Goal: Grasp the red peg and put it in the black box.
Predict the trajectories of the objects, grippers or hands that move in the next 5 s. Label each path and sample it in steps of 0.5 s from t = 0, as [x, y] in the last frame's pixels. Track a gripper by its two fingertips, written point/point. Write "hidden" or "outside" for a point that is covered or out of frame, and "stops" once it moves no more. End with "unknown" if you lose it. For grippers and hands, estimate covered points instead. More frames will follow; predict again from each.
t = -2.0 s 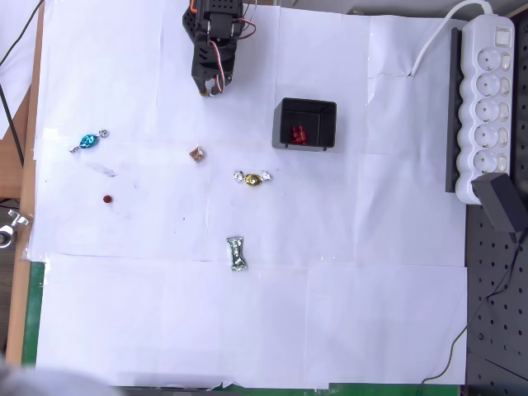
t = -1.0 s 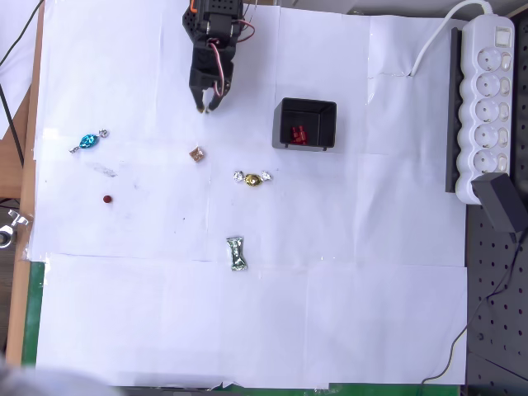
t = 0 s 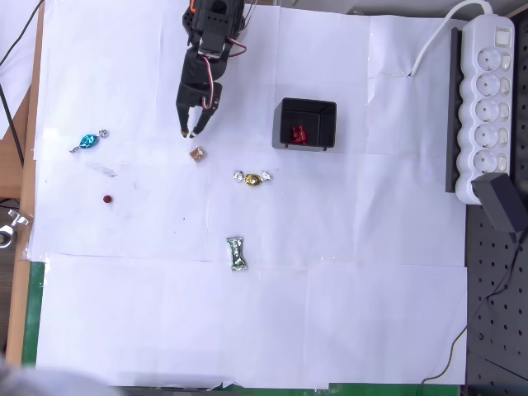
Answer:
black robot gripper: [185, 137]/[191, 138] [185, 140]/[190, 140] [181, 142]/[186, 143] [167, 142]/[173, 143] [169, 140]/[174, 141] [171, 141]/[176, 142] [162, 154]/[167, 156] [156, 166]/[161, 167] [151, 178]/[157, 179] [147, 187]/[152, 189] [145, 192]/[151, 193]

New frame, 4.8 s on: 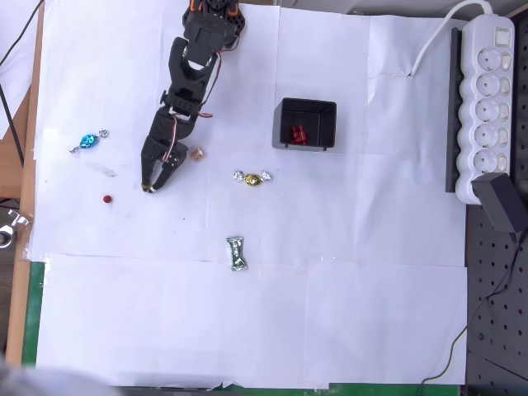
black robot gripper: [145, 191]/[151, 192] [145, 194]/[151, 195] [144, 196]/[150, 197] [144, 197]/[150, 198] [134, 191]/[140, 192] [126, 186]/[145, 193] [120, 182]/[156, 196] [116, 181]/[166, 197] [113, 184]/[164, 200] [111, 187]/[163, 203] [110, 189]/[160, 205]

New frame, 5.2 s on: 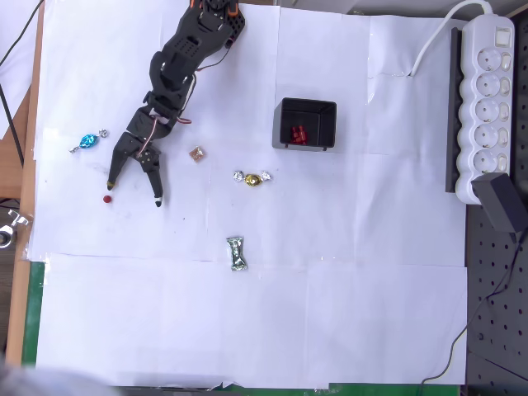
black robot gripper: [109, 190]/[158, 206] [109, 191]/[158, 208] [108, 192]/[156, 210] [103, 193]/[150, 211] [97, 192]/[143, 212] [95, 192]/[141, 214] [95, 194]/[142, 215] [95, 195]/[142, 215] [95, 196]/[143, 216] [95, 196]/[141, 215] [95, 197]/[126, 211]

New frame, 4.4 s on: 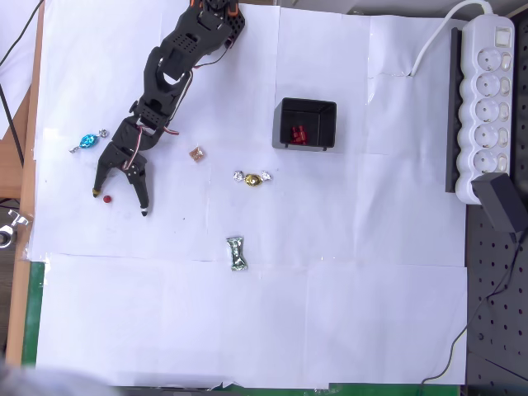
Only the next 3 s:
small red peg: [107, 199] [107, 198] [106, 198] [104, 198] [108, 199] [138, 195] [171, 177]
black robot gripper: [95, 196]/[144, 216] [95, 197]/[129, 212] [96, 197]/[114, 207] [96, 198]/[107, 205] [103, 199]/[112, 205] [133, 194]/[143, 198] [166, 176]/[177, 179]

